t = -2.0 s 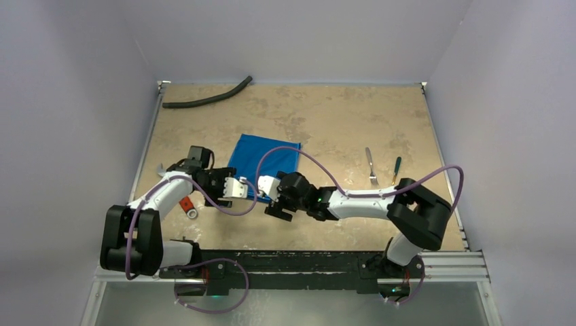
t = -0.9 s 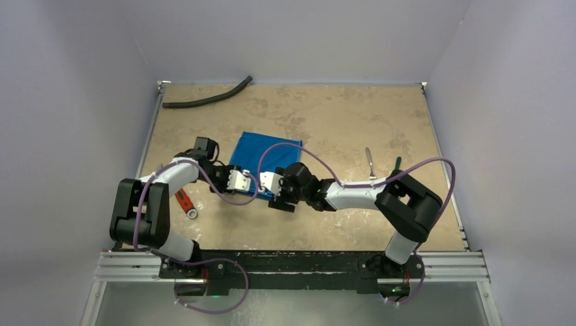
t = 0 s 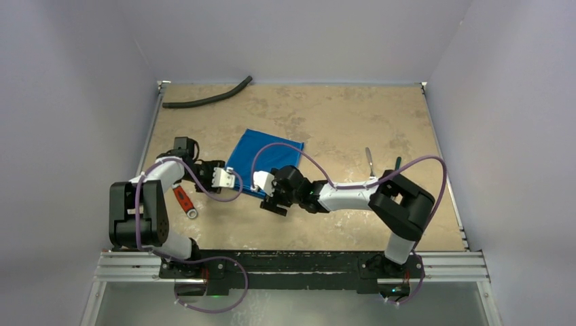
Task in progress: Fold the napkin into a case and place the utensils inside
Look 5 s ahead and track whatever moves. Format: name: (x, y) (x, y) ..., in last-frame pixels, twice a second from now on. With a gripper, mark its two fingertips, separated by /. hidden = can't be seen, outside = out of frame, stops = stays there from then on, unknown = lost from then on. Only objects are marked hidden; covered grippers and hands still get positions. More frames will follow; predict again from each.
blue cloth napkin: (264, 164) (264, 164) (267, 162) (269, 159) (267, 158) (263, 163) (248, 203) (261, 184) (272, 171) stops
robot's left gripper: (219, 175)/(217, 189) (226, 175)/(222, 190) (231, 171)/(228, 181) (230, 174)/(229, 177) (230, 175)/(230, 176) (225, 182)/(225, 182) (218, 186)/(218, 187) (242, 174)/(242, 174) (256, 131)/(263, 143) (247, 107)/(257, 121) (248, 148)/(253, 158)
robot's right gripper: (272, 206)/(278, 184) (275, 207)/(282, 188) (277, 203)/(284, 187) (278, 198)/(284, 185) (278, 191)/(278, 191) (276, 189)/(276, 189) (273, 216)/(273, 216) (297, 177)/(297, 177) (300, 152)/(306, 149) (302, 134)/(316, 130) (296, 156)/(307, 154)

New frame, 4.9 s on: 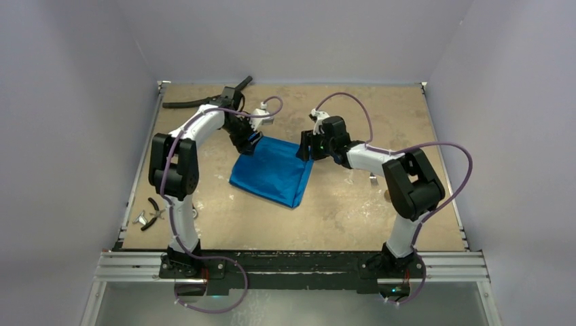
blue cloth napkin: (272, 171) (272, 171) (272, 171) (271, 171) (275, 172) (283, 171) (290, 169) stops
robot's left gripper: (248, 144)/(253, 155) (266, 116)/(272, 128) (293, 134)/(298, 145) (293, 136)/(297, 146) (294, 138)/(296, 148) (293, 137)/(295, 148) (271, 113)/(276, 129) (264, 182)/(260, 201) (278, 181)/(272, 202) (276, 190)/(274, 199) (274, 189)/(274, 190)
robot's right gripper: (297, 154)/(309, 152) (295, 155)/(306, 154) (297, 155)/(307, 156) (301, 153)/(301, 153) (307, 150)/(307, 150) (311, 148)/(311, 148) (315, 144)/(315, 144) stops

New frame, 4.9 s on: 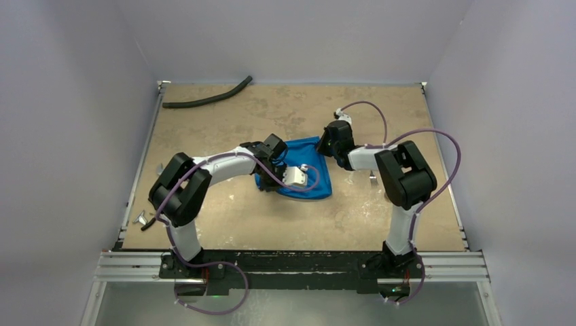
blue cloth napkin: (293, 169) (286, 176) (281, 181) (280, 180) (279, 179) (278, 177) (276, 176) (274, 176) (273, 172) stops
robot's left gripper: (275, 189)/(275, 190) (260, 191)/(260, 192) (258, 198)/(258, 199) (257, 196)/(256, 196) (257, 197)/(257, 198) (256, 194)/(255, 195) (254, 190)/(253, 190) (250, 189)/(250, 189) (252, 176)/(252, 177) (255, 172)/(255, 173) (257, 146)/(258, 159)
robot's right gripper: (316, 146)/(316, 146) (313, 141)/(321, 139) (312, 177)/(319, 160) (308, 213)/(308, 193) (307, 216)/(305, 200) (302, 205)/(302, 193) (300, 200)/(300, 200) (291, 203)/(291, 203) (294, 197)/(294, 197) (296, 187)/(296, 187) (296, 188)/(296, 188)

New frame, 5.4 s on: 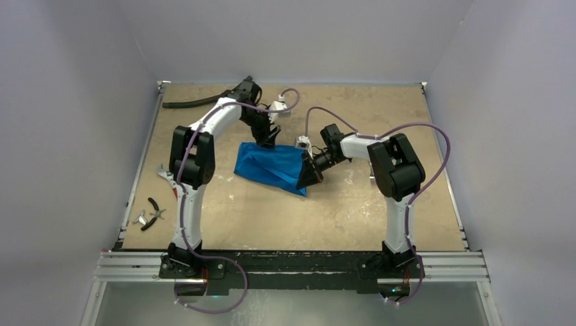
blue cloth napkin: (272, 167) (269, 163) (266, 161) (264, 160) (265, 158) (266, 157) (267, 158) (265, 158) (263, 161) stops
robot's left gripper: (272, 135)/(275, 148) (283, 145)/(285, 155) (280, 149)/(281, 155) (276, 148)/(277, 154) (279, 132)/(283, 144) (271, 136)/(276, 146) (280, 123)/(286, 133) (287, 140)/(290, 148) (284, 143)/(285, 149) (284, 149)/(285, 153) (289, 148)/(291, 157)
robot's right gripper: (295, 187)/(295, 187) (295, 181)/(295, 181) (291, 173)/(291, 173) (290, 171)/(291, 169) (291, 171)/(294, 167) (289, 170)/(294, 165) (291, 170)/(292, 169) (289, 168)/(289, 168) (285, 161)/(287, 159) (284, 168)/(298, 155) (301, 146)/(321, 135)

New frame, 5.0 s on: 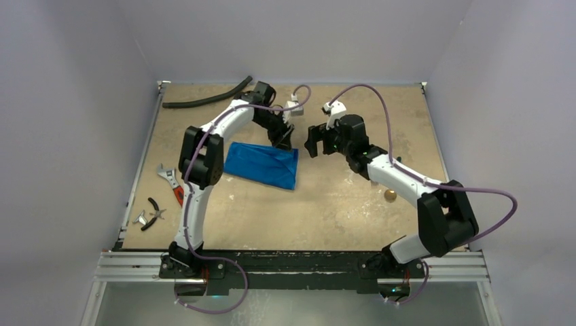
blue cloth napkin: (262, 165) (262, 165) (267, 166) (279, 169) (282, 164) (285, 163) (286, 163) (284, 164) (281, 166) (279, 167) (276, 167)
robot's left gripper: (290, 140)/(292, 150) (238, 138)/(244, 149) (234, 160)/(239, 169) (252, 150)/(255, 160) (277, 125)/(281, 139) (276, 164)/(281, 177) (283, 184)/(284, 189) (280, 188)/(280, 189) (267, 189)/(267, 190) (260, 186)/(259, 188) (268, 172)/(266, 184)
robot's right gripper: (305, 144)/(326, 136) (293, 119)/(293, 119) (282, 150)/(282, 150) (299, 169)/(299, 169) (294, 184)/(294, 184) (291, 156)/(291, 156) (302, 161)/(302, 161) (283, 126)/(283, 126) (299, 145)/(299, 145) (323, 168)/(323, 168) (301, 129)/(311, 129)

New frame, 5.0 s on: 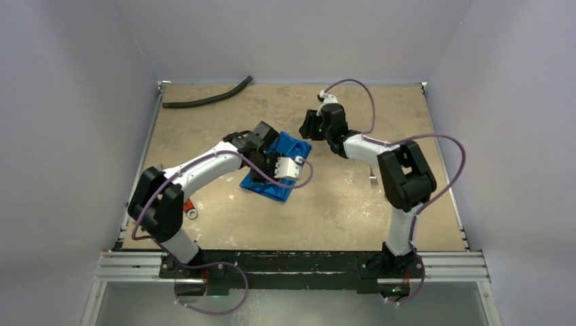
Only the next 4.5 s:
blue cloth napkin: (276, 167) (275, 167) (275, 174) (276, 184) stops
robot's left gripper: (268, 170)/(266, 182) (258, 164)/(260, 172) (254, 180)/(256, 184) (268, 165)/(269, 172) (250, 172)/(252, 183) (247, 177)/(248, 188) (246, 183)/(246, 185) (247, 182)/(247, 183) (247, 185)/(247, 186) (248, 200)/(248, 201)
robot's right gripper: (300, 130)/(310, 130) (302, 142)/(305, 142) (313, 155)/(313, 155) (316, 178)/(319, 178) (306, 165)/(307, 165) (285, 185)/(285, 185) (283, 192)/(283, 192) stops

